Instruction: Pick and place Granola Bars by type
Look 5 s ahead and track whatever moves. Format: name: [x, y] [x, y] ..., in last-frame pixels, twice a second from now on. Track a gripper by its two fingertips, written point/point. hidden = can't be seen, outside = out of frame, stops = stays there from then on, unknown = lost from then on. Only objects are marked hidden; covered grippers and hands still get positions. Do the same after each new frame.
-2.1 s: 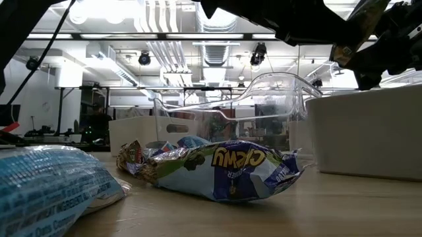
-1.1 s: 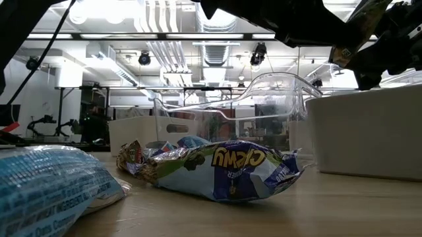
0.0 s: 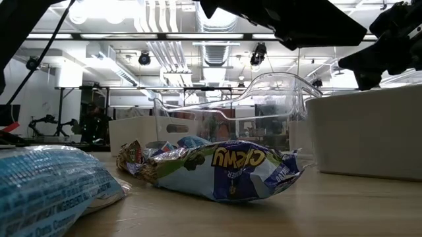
left gripper: [366, 32]/[353, 41] [357, 43]/[349, 50] [330, 17]/[326, 22] [249, 40]/[248, 43] [168, 63]/[171, 64] [114, 82]/[127, 82] [102, 97]/[134, 97] [100, 136]/[134, 134] [108, 161]/[141, 157] [115, 170]/[145, 167] [109, 175]/[137, 170]

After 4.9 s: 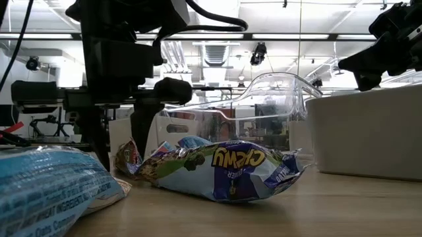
red and green granola bar: [129, 158] [123, 159] [117, 148] [146, 76] [166, 46] [166, 68] [157, 92] [152, 105] hidden hidden hidden
left gripper: [109, 175]/[138, 170] [109, 176]/[130, 170] [105, 159]/[121, 155] [136, 90]/[146, 84] [159, 58]/[165, 52] [161, 77]/[165, 72] [153, 99]/[158, 96] [149, 110]/[153, 108] [147, 113]/[153, 112] [142, 116]/[152, 116] [141, 104]/[147, 103]

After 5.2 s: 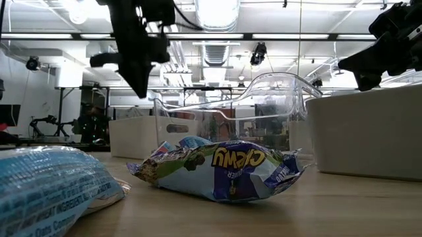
red and blue granola bar: [165, 158] [165, 158] [165, 158] [165, 158] [165, 158] [165, 158] [165, 158] [165, 158] [160, 159] [154, 159] [138, 159]
left gripper: [140, 98]/[144, 97] [134, 55]/[139, 55] [100, 18]/[106, 18] [138, 30]/[145, 29] [129, 29]/[163, 31] [127, 47]/[173, 45] [155, 127]/[189, 113] [144, 157]/[180, 143] [138, 166]/[176, 158] [138, 167]/[173, 159] [133, 167]/[156, 163]

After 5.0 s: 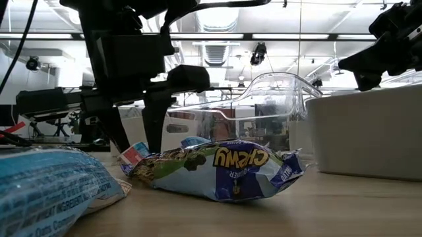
red and blue granola bar: [138, 159] [136, 159] [133, 148] [126, 134] [118, 124] [135, 131] [149, 138] [150, 143] [149, 152] [146, 157] [145, 157]
left gripper: [133, 167]/[156, 163] [133, 166]/[153, 163] [132, 151]/[148, 152] [126, 138]/[140, 141] [118, 132]/[132, 135] [133, 138]/[147, 141] [145, 143]/[159, 146] [143, 148]/[160, 149] [138, 160]/[158, 156] [135, 166]/[150, 161] [137, 163]/[146, 160]

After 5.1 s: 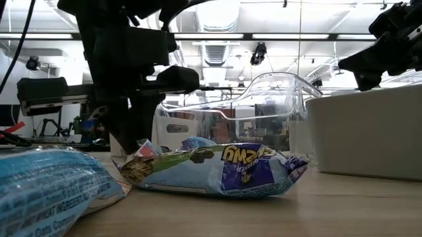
red and blue granola bar: [145, 157] [144, 88] [166, 56] [167, 69] [152, 92] [144, 105] hidden hidden hidden hidden hidden
left gripper: [138, 163]/[146, 160] [138, 99]/[148, 92] [165, 62]/[171, 56] [167, 73]/[172, 68] [154, 97]/[158, 93] [148, 112]/[153, 109] [149, 109]/[155, 106] [148, 87]/[153, 84] [147, 64]/[152, 61] [146, 41]/[151, 39] [146, 19]/[151, 16]

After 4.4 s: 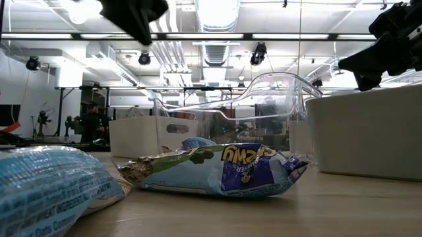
left gripper: [146, 45]/[151, 43] [146, 23]/[151, 21] [163, 24]/[169, 22] [173, 14]/[179, 12] [200, 55]/[212, 54] [176, 92]/[211, 103] [168, 159]/[204, 155] [168, 190]/[200, 174] [164, 198]/[194, 180] [166, 196]/[184, 182] [167, 196]/[184, 182]

